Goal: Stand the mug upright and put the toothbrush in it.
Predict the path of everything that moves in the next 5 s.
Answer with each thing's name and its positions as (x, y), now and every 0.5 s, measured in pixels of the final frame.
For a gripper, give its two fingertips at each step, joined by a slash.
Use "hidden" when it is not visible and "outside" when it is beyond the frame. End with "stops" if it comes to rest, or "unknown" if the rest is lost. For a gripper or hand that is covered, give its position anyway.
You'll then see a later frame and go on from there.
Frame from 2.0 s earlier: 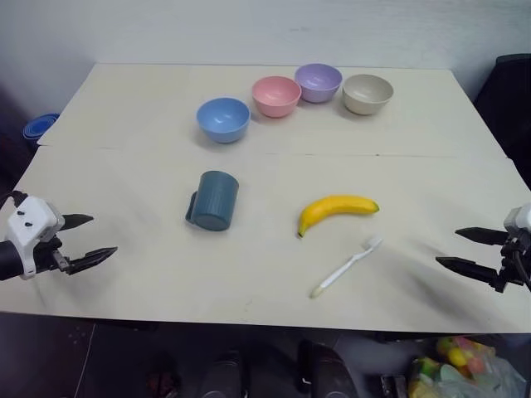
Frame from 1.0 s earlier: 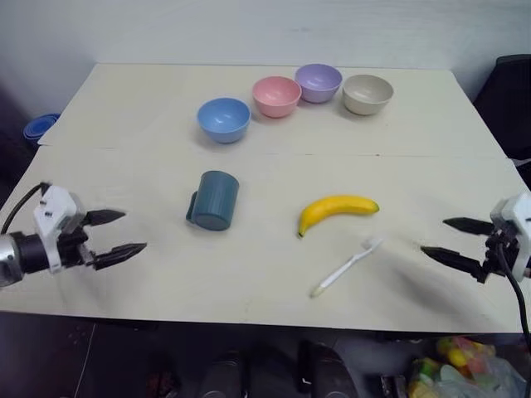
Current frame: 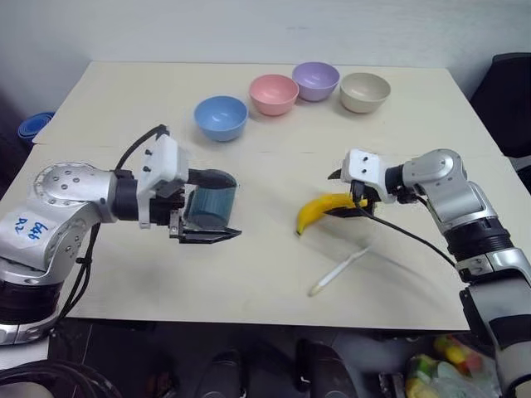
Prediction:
yellow banana: (334, 207) (331, 207) (326, 206) (402, 234) (479, 261) (474, 269) (465, 277) (470, 279) (475, 281) (475, 280) (470, 278)
teal mug: (211, 200) (209, 200) (209, 200) (214, 200) (219, 200) (217, 199) (220, 197) (224, 196) (229, 194) (236, 194) (271, 179)
white toothbrush: (344, 265) (342, 265) (342, 265) (346, 265) (349, 266) (349, 267) (351, 269) (355, 269) stops
left gripper: (238, 185)/(242, 232) (236, 187)/(240, 235) (251, 191)/(253, 239) (265, 192)/(264, 240) (279, 194)/(275, 240) (227, 189)/(226, 216) (179, 188)/(178, 192) (195, 190)/(194, 194) (212, 191)/(209, 197) (225, 180)/(220, 187) (252, 151)/(252, 159)
right gripper: (327, 178)/(324, 212) (324, 192)/(321, 224) (324, 194)/(317, 213) (392, 221)/(380, 237) (461, 249)/(444, 261) (411, 232)/(403, 260) (341, 217)/(344, 265) (346, 216)/(342, 262) (351, 214)/(341, 259) (354, 215)/(342, 258) (362, 220)/(344, 259)

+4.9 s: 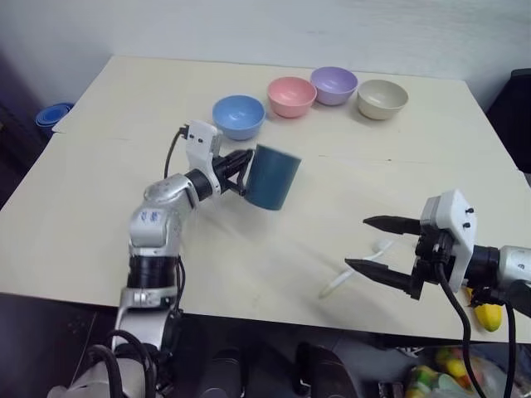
yellow banana: (470, 277) (473, 280) (472, 280) (475, 280) (462, 271) (465, 272) (465, 272) (459, 270) (453, 267) (463, 274) (461, 270)
teal mug: (270, 177) (274, 184) (272, 186) (275, 185) (258, 186) (261, 186) (261, 186) (257, 186) (254, 187) (260, 186) (258, 185)
white toothbrush: (357, 268) (360, 269) (359, 269) (361, 270) (349, 266) (352, 268) (352, 268) (346, 268) (340, 268) (335, 265) (330, 260)
left gripper: (253, 150)/(251, 158) (245, 154)/(257, 163) (215, 162)/(245, 177) (182, 188)/(196, 221) (192, 189)/(189, 229) (224, 198)/(212, 243) (246, 205)/(231, 255) (249, 206)/(232, 256) (251, 206)/(234, 257) (215, 183)/(211, 230) (220, 181)/(218, 228)
right gripper: (363, 221)/(344, 260) (360, 218)/(342, 256) (360, 217)/(342, 253) (428, 259)/(404, 289) outside (425, 273)/(395, 289) (366, 260)/(338, 259) (353, 255)/(334, 255) (340, 250)/(331, 252) (329, 230)/(324, 233) (336, 243)/(317, 251)

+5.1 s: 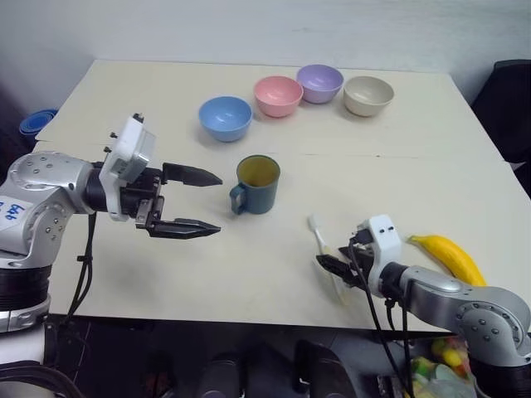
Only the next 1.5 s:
yellow banana: (460, 269) (451, 266) stops
teal mug: (256, 185) (251, 186) (247, 186) (245, 186)
white toothbrush: (329, 260) (332, 257) (282, 154) (236, 100)
left gripper: (223, 182)/(222, 229) (235, 183)/(228, 231) (186, 163)/(195, 204) (155, 151)/(174, 188)
right gripper: (339, 248)/(315, 256) (327, 244)/(320, 247) (278, 143)/(271, 146) (232, 92)/(225, 93)

